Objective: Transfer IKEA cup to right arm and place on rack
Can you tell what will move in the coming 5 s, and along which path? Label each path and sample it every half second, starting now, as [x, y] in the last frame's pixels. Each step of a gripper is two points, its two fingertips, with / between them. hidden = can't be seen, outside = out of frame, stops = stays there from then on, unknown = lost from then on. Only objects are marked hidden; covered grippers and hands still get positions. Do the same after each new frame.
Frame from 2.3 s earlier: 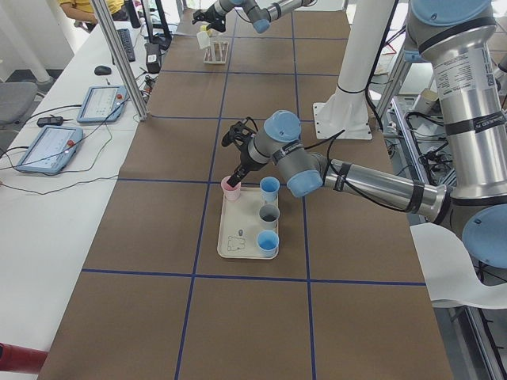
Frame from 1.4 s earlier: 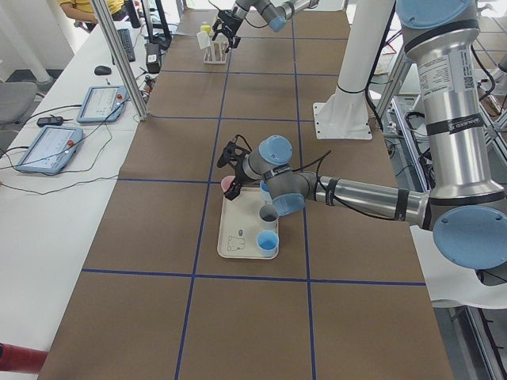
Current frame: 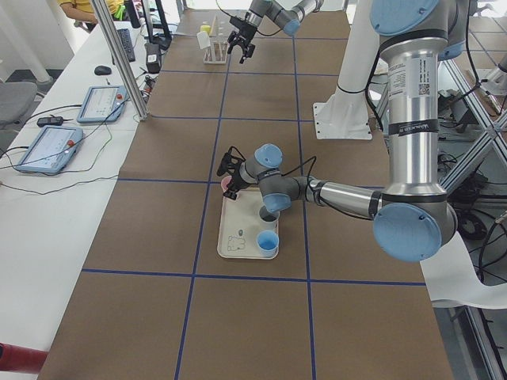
pink cup: [231, 188] [231, 187] [231, 185] [233, 166] [236, 135] [242, 94] [251, 74] [260, 75] stops
robot's left gripper: [226, 195]/[229, 187] [228, 193]/[231, 187] [230, 191]/[230, 191] [231, 179]/[231, 179] [234, 143]/[234, 143] [237, 96]/[237, 96] [251, 83]/[251, 83] [260, 86]/[260, 85] stops
robot's right gripper: [241, 63]/[230, 55] [241, 64]/[230, 55] [242, 64]/[230, 55] [244, 67]/[232, 58] [252, 78]/[238, 72] [261, 88]/[245, 83] [267, 92]/[251, 87] [270, 90]/[253, 86] [272, 89]/[254, 85] stops

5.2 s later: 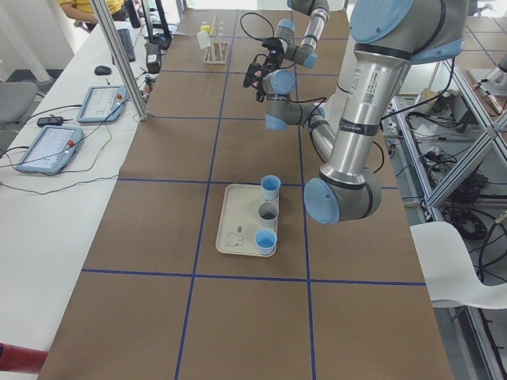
pink cup: [261, 76] [252, 75] [243, 74] [231, 51] [218, 29] [216, 18] [218, 13] [220, 12] [222, 16] [223, 21] [223, 23]
robot's left gripper: [259, 88]/[260, 86] [250, 94]/[256, 79] [233, 119]/[242, 101] [219, 156]/[234, 142] [215, 179]/[234, 165] stops
robot's right gripper: [271, 88]/[258, 86] [270, 88]/[258, 85] [256, 85]/[244, 81] [238, 67]/[227, 60] [223, 32]/[213, 24] [218, 5]/[207, 0] outside [229, 5]/[219, 1] [230, 10]/[221, 7] [229, 14]/[220, 11] [229, 16]/[219, 14]

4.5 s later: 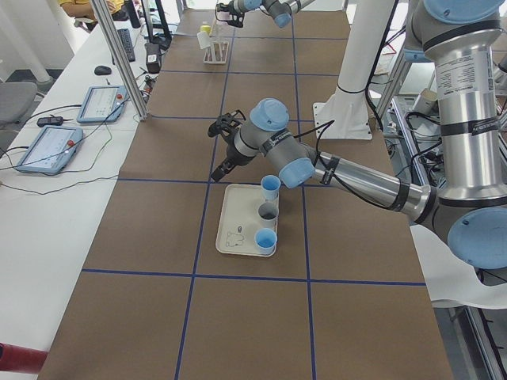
pink cup: [223, 21] [223, 23] [223, 26] [223, 28] [223, 30] stops
robot's left gripper: [216, 179]/[234, 163] [216, 179]/[234, 163] [216, 178]/[234, 163] [216, 178]/[234, 162] [216, 177]/[234, 161] [216, 178]/[234, 162] [215, 184]/[233, 168] [217, 192]/[235, 176] [225, 219]/[241, 202] [241, 247]/[256, 229] [253, 254]/[268, 236]
robot's right gripper: [229, 13]/[220, 11] [229, 16]/[219, 14] [229, 19]/[220, 17] [229, 20]/[220, 19] [229, 19]/[219, 18] [228, 19]/[216, 18] [226, 29]/[213, 24] [240, 41]/[226, 31] [251, 48]/[237, 40] [255, 52]/[242, 45] [255, 53]/[242, 45]

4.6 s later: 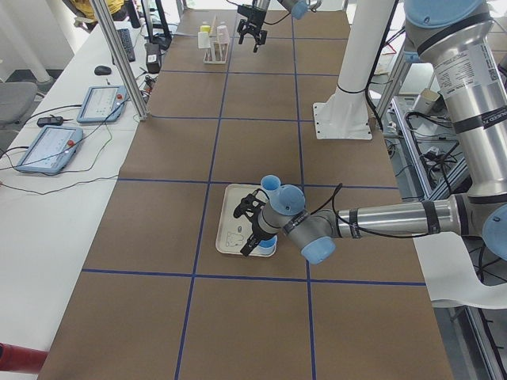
blue cup: [266, 241] [266, 241] [266, 241] [266, 241] [266, 241] [263, 228] [254, 195] [245, 161] [244, 125] [250, 86] [256, 55]
robot's left gripper: [244, 250]/[259, 232] [254, 254]/[269, 237] [257, 253]/[267, 242] [259, 250]/[264, 244] [260, 248]/[262, 246] [259, 244]/[260, 243] [249, 229]/[249, 228] [235, 181]/[235, 180] [239, 118]/[239, 117] [251, 74]/[251, 73] [258, 64]/[258, 63]
robot's right gripper: [255, 52]/[242, 45] [255, 53]/[242, 45] [255, 53]/[242, 46] [255, 53]/[242, 46] [255, 53]/[242, 46] [255, 53]/[242, 46] [256, 55]/[242, 48] [257, 64]/[242, 58] [261, 66]/[245, 62] [268, 72]/[250, 69] [275, 74]/[256, 71]

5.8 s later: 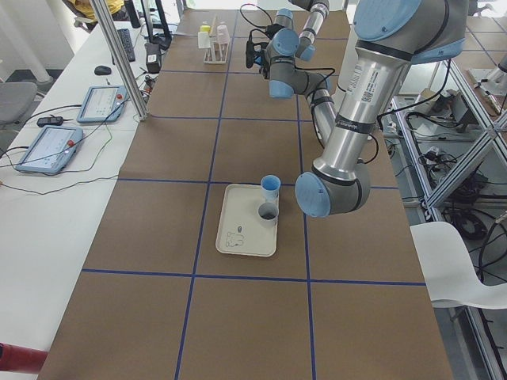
blue cup: [264, 60] [265, 62] [267, 64] [268, 65] [268, 65] [267, 66] [265, 66] [248, 61] [232, 54] [219, 39] [216, 16]
robot's left gripper: [264, 68]/[264, 68] [267, 70]/[267, 69] [269, 70]/[269, 69] [271, 74]/[271, 74] [271, 74]/[271, 74] [272, 73]/[272, 72] [268, 78]/[269, 61] [258, 96]/[262, 75] [248, 127]/[257, 110] [235, 158]/[249, 143] [228, 186]/[247, 170]
robot's right gripper: [281, 74]/[262, 73] [281, 73]/[262, 72] [281, 73]/[262, 71] [280, 73]/[261, 71] [279, 73]/[260, 70] [276, 74]/[261, 72] [274, 74]/[260, 72] [259, 73]/[247, 68] [238, 63]/[227, 56] [224, 43]/[214, 34] [219, 16]/[211, 10]

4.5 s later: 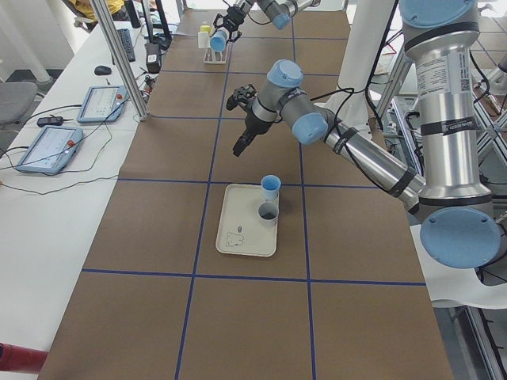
blue cup: [219, 40] [216, 18] [218, 15] [221, 15] [223, 19] [223, 23] [222, 25] [222, 27] [222, 29] [222, 33] [220, 39]
robot's left gripper: [236, 156]/[250, 141] [228, 185]/[247, 169] [231, 187]/[250, 171] stops
robot's right gripper: [224, 45]/[214, 36] [220, 18]/[211, 11] [220, 7]/[212, 4] [225, 11]/[216, 9] [228, 16]/[220, 15] [227, 19]/[219, 18] [226, 21]/[218, 20] [225, 21]/[217, 21] stops

